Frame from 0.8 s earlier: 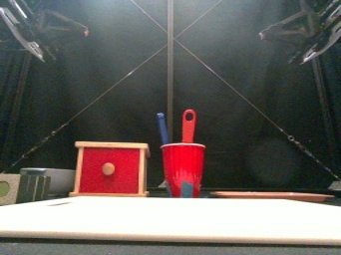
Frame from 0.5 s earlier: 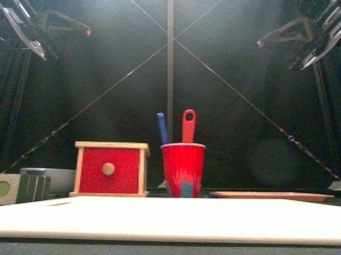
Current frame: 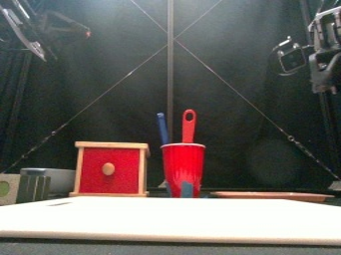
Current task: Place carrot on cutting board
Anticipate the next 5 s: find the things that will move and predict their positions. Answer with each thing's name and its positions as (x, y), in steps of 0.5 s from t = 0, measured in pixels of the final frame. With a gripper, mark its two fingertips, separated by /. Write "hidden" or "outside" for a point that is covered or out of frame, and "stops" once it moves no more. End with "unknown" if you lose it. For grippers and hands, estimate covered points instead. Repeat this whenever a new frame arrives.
orange toy carrot: hidden hidden hidden hidden hidden hidden hidden (264, 153) (243, 167) (215, 186) (218, 187)
left gripper: (89, 32)/(88, 36) (90, 42)/(89, 45) (91, 51)/(90, 55) (88, 58)/(87, 62) (87, 62)/(86, 66) stops
right gripper: (336, 90)/(332, 92) outside outside outside outside outside outside (239, 159)/(279, 159) (218, 173)/(259, 175) (191, 191)/(233, 196) (192, 191)/(239, 199)

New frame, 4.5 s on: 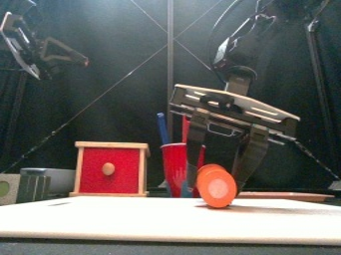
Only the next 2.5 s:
orange toy carrot: (215, 186) (218, 187) (220, 189) stops
left gripper: (87, 61)/(86, 64) (87, 61)/(86, 65) (87, 61)/(86, 65) (87, 62)/(86, 65) (87, 62)/(86, 65) (87, 51)/(86, 54)
right gripper: (191, 191)/(233, 196) (192, 191)/(239, 199) (193, 192)/(244, 202) (194, 192)/(250, 204) (182, 114)/(219, 140) (190, 52)/(201, 84)

